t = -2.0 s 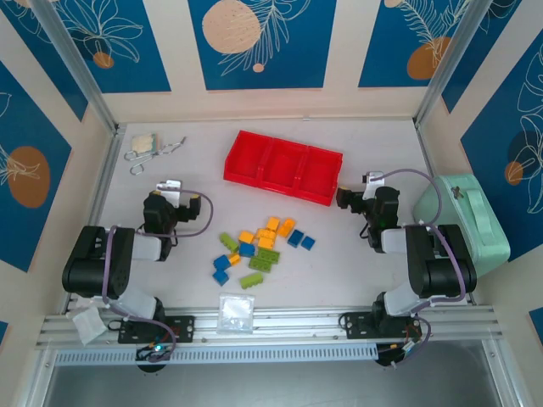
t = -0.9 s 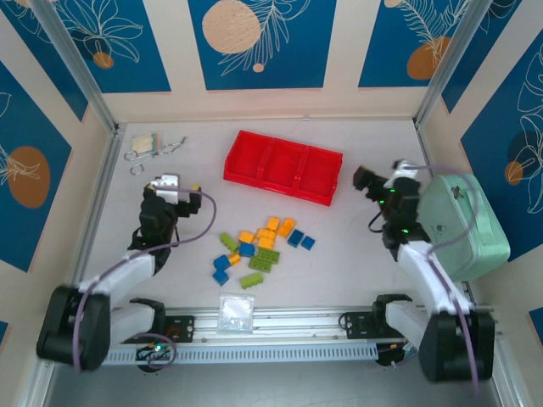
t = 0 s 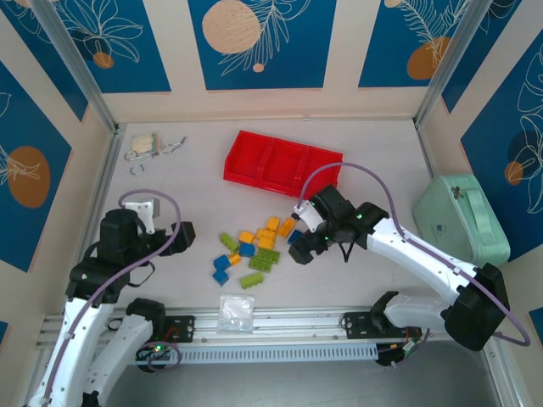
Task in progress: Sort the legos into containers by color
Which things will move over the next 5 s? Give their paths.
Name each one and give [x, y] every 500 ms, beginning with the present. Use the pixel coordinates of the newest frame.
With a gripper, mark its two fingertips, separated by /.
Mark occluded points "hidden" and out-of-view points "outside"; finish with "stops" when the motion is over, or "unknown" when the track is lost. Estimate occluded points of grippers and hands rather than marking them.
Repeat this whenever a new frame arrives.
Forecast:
robot's right gripper: [297, 251]/[318, 231] [306, 258]/[319, 238] [306, 257]/[314, 242] [306, 253]/[310, 247] [309, 190]/[316, 186] [308, 189]/[323, 184] [297, 191]/[320, 182] [290, 231]/[312, 231] [296, 241]/[312, 241] [300, 237]/[312, 236] [302, 237]/[314, 236]

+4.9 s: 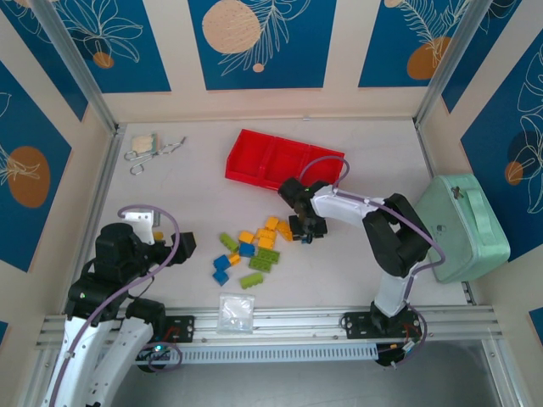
blue brick: [305, 235] hidden hidden hidden hidden [320, 174] [318, 177] hidden [318, 177] [318, 177] hidden
long orange brick: [286, 231] [286, 231] [286, 231] [286, 231] [286, 231] [286, 231] [286, 231] [286, 231] [286, 231] [286, 226] [287, 198]
robot's right gripper: [302, 237]/[314, 236] [304, 236]/[312, 234] [302, 178]/[311, 179] [285, 162]/[293, 163] [315, 164]/[323, 166] [313, 172]/[328, 176] [302, 173]/[324, 176] [280, 219]/[303, 211] [280, 235]/[298, 224] [286, 235]/[293, 230] [288, 192]/[296, 190]

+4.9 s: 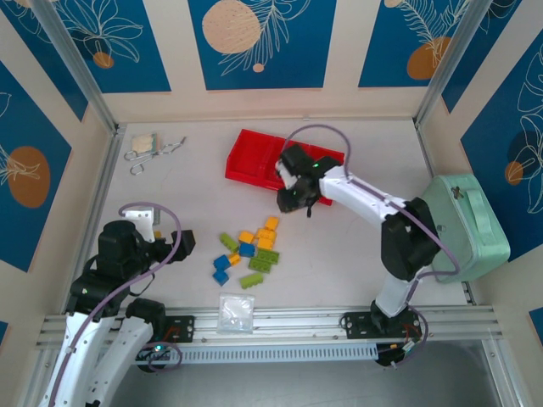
red three-compartment tray: [285, 166] [285, 166] [285, 166] [286, 167] [286, 167] [283, 176] [279, 186] [276, 195] [273, 202] stops
small blue brick: hidden [317, 189] [317, 189] [319, 189] [319, 189] [317, 198] [316, 206] [314, 215] [312, 221] hidden hidden
blue brick: hidden [318, 177] [318, 177] [320, 177] [320, 177] [317, 185] [314, 192] [311, 200] [310, 206] hidden hidden
long orange brick: [288, 206] [281, 166] [281, 160] [278, 174] [281, 173] [278, 183] [275, 193] [271, 203] [269, 210] [269, 210] hidden
small orange brick: [272, 223] [272, 223] [272, 223] [272, 223] [272, 223] [272, 225] [272, 228] [271, 230] [271, 238] [271, 238] hidden
orange brick: [266, 234] [266, 234] [266, 234] [266, 234] [266, 234] [266, 236] [266, 238] [266, 240] [265, 248] stops
small orange brick: [266, 242] [266, 242] [266, 242] [266, 242] [266, 242] [265, 245] [265, 247] [265, 249] [264, 257] stops
green brick: [260, 265] [260, 265] [260, 265] [260, 265] [260, 265] [260, 267] [259, 269] [258, 270] [256, 278] stops
green brick: [268, 255] [268, 255] [268, 255] [268, 255] [268, 255] [268, 257] [267, 260] [266, 262] [265, 271] stops
robot's right gripper: [286, 207]/[294, 204] [278, 166]/[286, 167] [278, 159]/[285, 161] [276, 165]/[290, 167] [289, 160]/[304, 165] [304, 159]/[316, 164] [303, 166]/[307, 167] [296, 192]/[300, 193] [285, 204]/[308, 206] [273, 235]/[300, 240] [265, 237]/[290, 241]

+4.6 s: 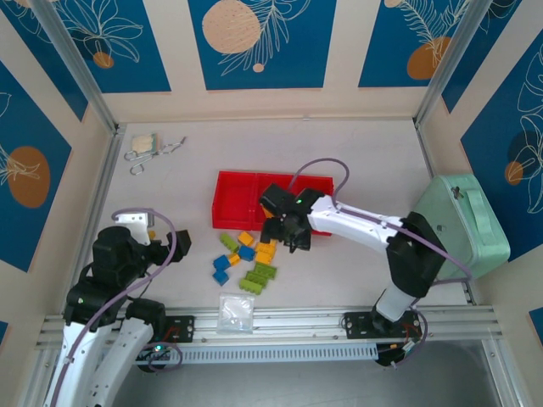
small orange brick: [271, 238] hidden hidden hidden hidden [276, 192] [272, 196] [274, 199] hidden [275, 198] [275, 198]
robot's left gripper: [156, 232]/[186, 231] [156, 232]/[186, 231] [157, 233]/[187, 232] [158, 232]/[187, 231] [158, 232]/[188, 232] [158, 232]/[187, 232] [160, 232]/[189, 232] [160, 233]/[189, 233] [166, 234]/[194, 236] stops
robot's right gripper: [271, 239]/[298, 243] [266, 236]/[290, 240] [267, 239]/[285, 242] [275, 238]/[283, 239] [284, 231]/[293, 232] [277, 193]/[285, 194] [267, 187]/[275, 187] [256, 190]/[284, 188] [262, 237]/[291, 230] [256, 269]/[286, 264] [236, 285]/[267, 292]

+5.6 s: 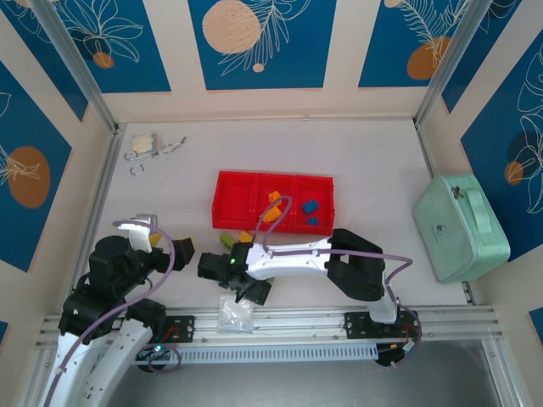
green brick: [266, 274] [266, 273] hidden hidden [288, 253] [288, 253] [288, 253] [288, 253] [288, 253] hidden hidden
robot's left gripper: [162, 233]/[191, 236] [162, 233]/[191, 237] [163, 233]/[192, 237] [162, 233]/[192, 237] [161, 233]/[191, 236] [159, 233]/[189, 235] [157, 233]/[187, 235] [157, 233]/[187, 235] [170, 235]/[198, 238] stops
robot's right gripper: [237, 282]/[261, 292] [243, 278]/[262, 287] [264, 262]/[282, 269] [259, 260]/[279, 265] [269, 212]/[288, 217] [227, 184]/[245, 181] [224, 192]/[240, 189] [223, 195]/[248, 190] [261, 211]/[293, 214] [270, 259]/[300, 268] [261, 254]/[288, 264]

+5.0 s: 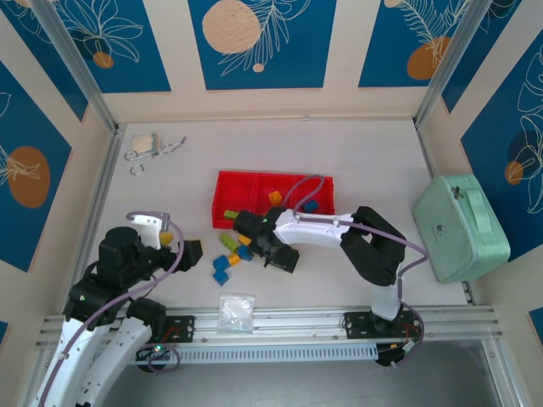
robot's right gripper: [261, 254]/[288, 264] [260, 254]/[283, 261] [269, 258]/[285, 262] [242, 206]/[259, 209] [226, 194]/[243, 197] [214, 189]/[239, 193] [242, 190]/[275, 194] [283, 249]/[315, 251] [275, 254]/[305, 255] [275, 254]/[301, 255] [279, 259]/[299, 258]

